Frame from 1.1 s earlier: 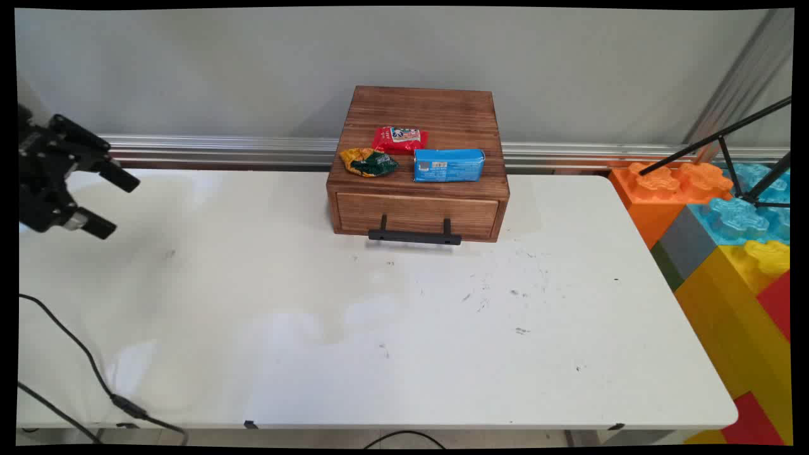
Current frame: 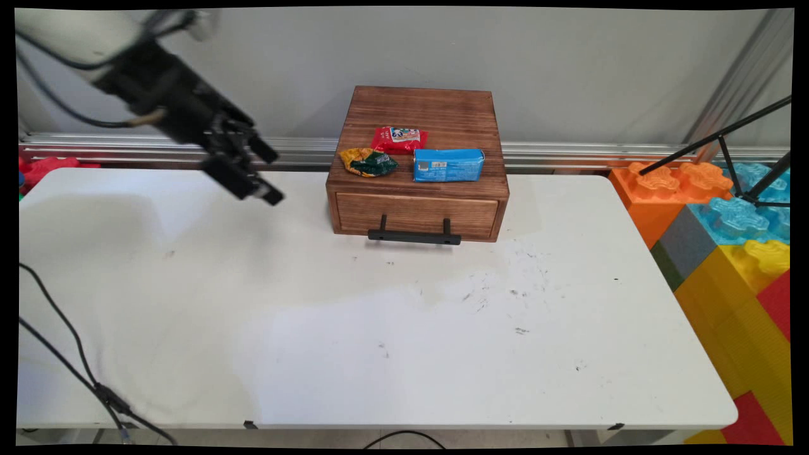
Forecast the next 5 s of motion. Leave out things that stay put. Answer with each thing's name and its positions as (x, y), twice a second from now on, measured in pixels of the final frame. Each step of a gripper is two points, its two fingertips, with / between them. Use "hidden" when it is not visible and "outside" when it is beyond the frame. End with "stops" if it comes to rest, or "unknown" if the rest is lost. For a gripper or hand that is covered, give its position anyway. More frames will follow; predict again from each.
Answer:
wooden drawer with black handle: (418, 169) (418, 169) (418, 169) (418, 169) (418, 169) (418, 171) (418, 176) (418, 185) (418, 195) (417, 209) (417, 224)
black robot gripper: (274, 159)/(279, 198) (317, 176)/(322, 215) (359, 193)/(365, 232) (395, 209)/(401, 248) (405, 224)/(410, 264) (412, 235)/(416, 277) (413, 244)/(417, 288) (413, 256)/(417, 302) (412, 269)/(416, 316) (409, 288)/(412, 337) (407, 309)/(409, 362)

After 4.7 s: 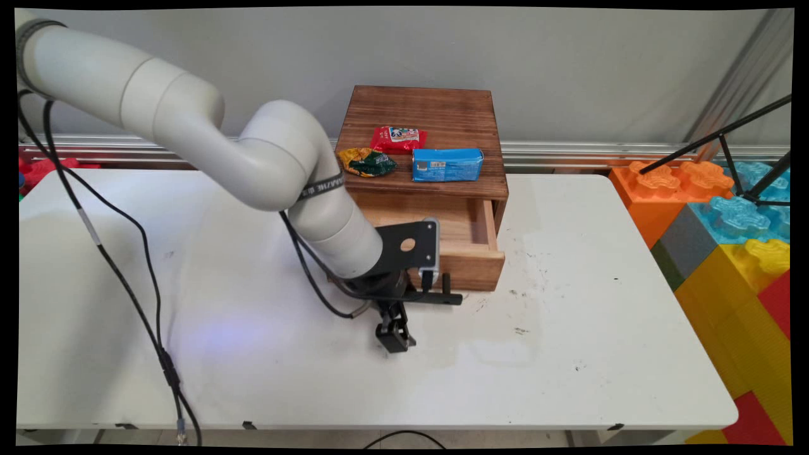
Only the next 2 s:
wooden drawer with black handle: (417, 214) (416, 230) (416, 246) (415, 259) (415, 269)
black robot gripper: (408, 294)/(411, 344) (406, 317)/(407, 371) (404, 339)/(404, 397) (403, 357)/(403, 418) (401, 370)/(401, 434)

